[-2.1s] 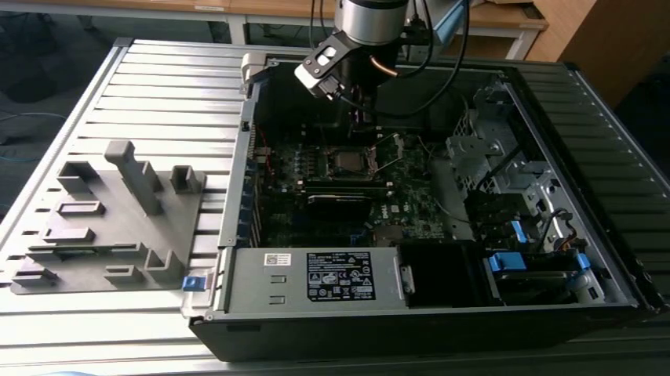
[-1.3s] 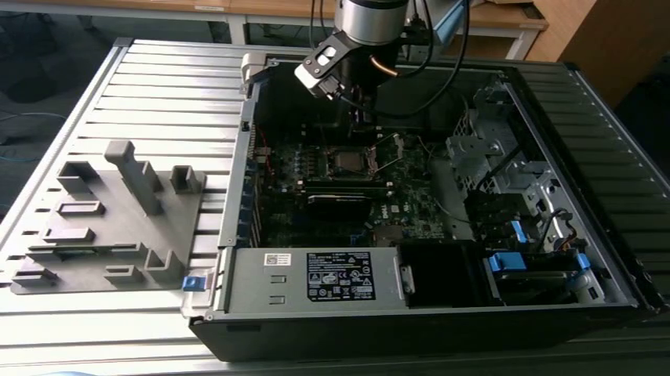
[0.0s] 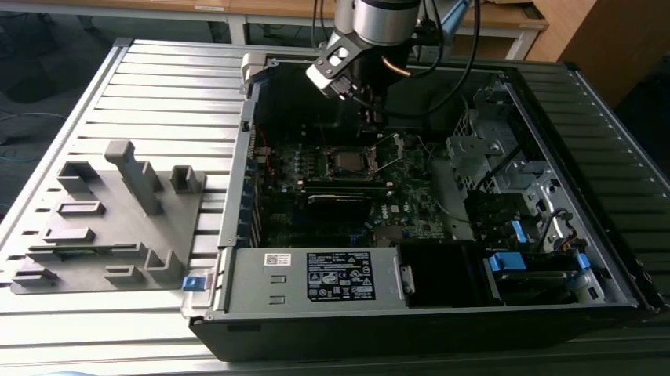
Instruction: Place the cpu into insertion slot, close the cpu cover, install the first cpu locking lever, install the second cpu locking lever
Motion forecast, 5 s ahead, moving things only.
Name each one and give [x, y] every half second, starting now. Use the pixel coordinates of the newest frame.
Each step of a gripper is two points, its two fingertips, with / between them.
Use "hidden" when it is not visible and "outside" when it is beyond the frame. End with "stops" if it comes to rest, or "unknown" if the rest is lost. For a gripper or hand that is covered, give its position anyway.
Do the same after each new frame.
gripper: [367, 138]/[367, 137] [369, 137]/[369, 137] [369, 137]/[369, 137] [370, 137]/[369, 136] [374, 137]/[374, 136] [379, 137]/[379, 136] [384, 137]/[384, 136] [386, 136]/[386, 136] stops

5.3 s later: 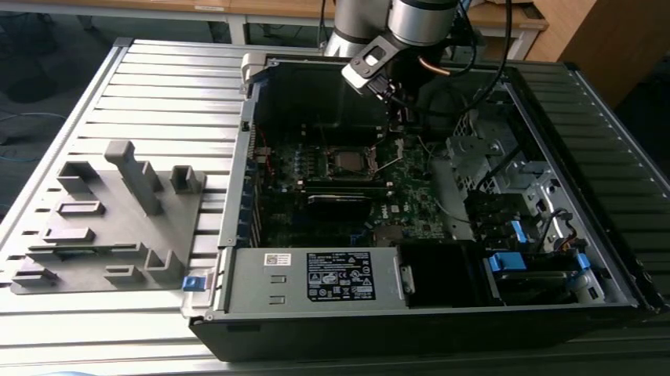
gripper: [391, 136]/[391, 136] [392, 136]/[392, 136] [395, 136]/[394, 136] [399, 136]/[399, 136] [404, 136]/[404, 136] [407, 136]/[407, 136] [411, 136]/[411, 136] [412, 137]/[412, 137] [413, 139]/[413, 138] stops

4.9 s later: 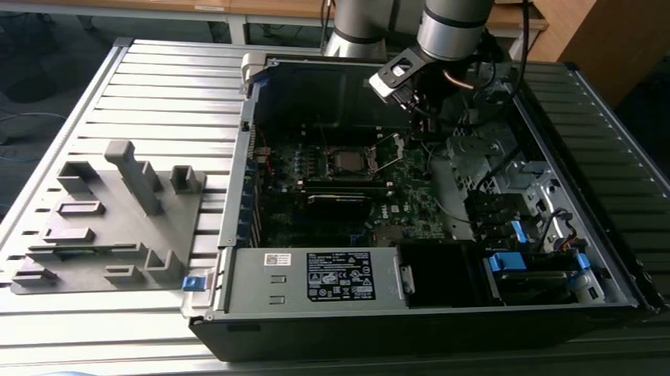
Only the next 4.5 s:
metal cpu socket cover: [387, 153] [387, 153] [387, 152] [385, 152] [384, 151] [382, 150] [381, 149] [375, 149] [364, 153] [350, 161]
gripper: [412, 143]/[412, 142] [412, 144]/[412, 143] [412, 144]/[412, 144] [409, 144]/[409, 144] [406, 144]/[406, 144] [402, 143]/[402, 143] [397, 143]/[397, 143] [387, 143]/[387, 143] [380, 144]/[380, 143] [378, 144]/[378, 143]

